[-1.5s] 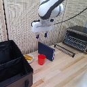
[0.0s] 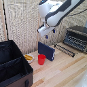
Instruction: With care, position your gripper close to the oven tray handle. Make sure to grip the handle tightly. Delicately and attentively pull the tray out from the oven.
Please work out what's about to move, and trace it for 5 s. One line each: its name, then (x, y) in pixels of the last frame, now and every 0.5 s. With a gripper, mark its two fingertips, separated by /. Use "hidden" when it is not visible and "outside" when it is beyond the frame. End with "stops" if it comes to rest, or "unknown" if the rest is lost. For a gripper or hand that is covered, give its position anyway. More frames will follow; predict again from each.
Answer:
gripper: (54, 33)/(48, 37) (58, 32)/(52, 37) (62, 32)/(57, 37) (66, 32)/(61, 39) (69, 33)/(65, 39) (71, 35)/(67, 41) (72, 35)/(69, 41) (75, 36)/(71, 41) (78, 36)/(74, 42) (79, 38)/(75, 42) (77, 39)/(76, 40)

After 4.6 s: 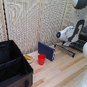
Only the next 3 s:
metal oven tray: (80, 40) (80, 40) (80, 40) (79, 41) (76, 42) (76, 42) (75, 43)
gripper: (78, 38)/(75, 42) (76, 39)/(76, 40) (76, 39)/(76, 40) (74, 40)/(73, 40) (71, 41)/(70, 41) (69, 41)/(69, 42) (69, 40)/(67, 44)

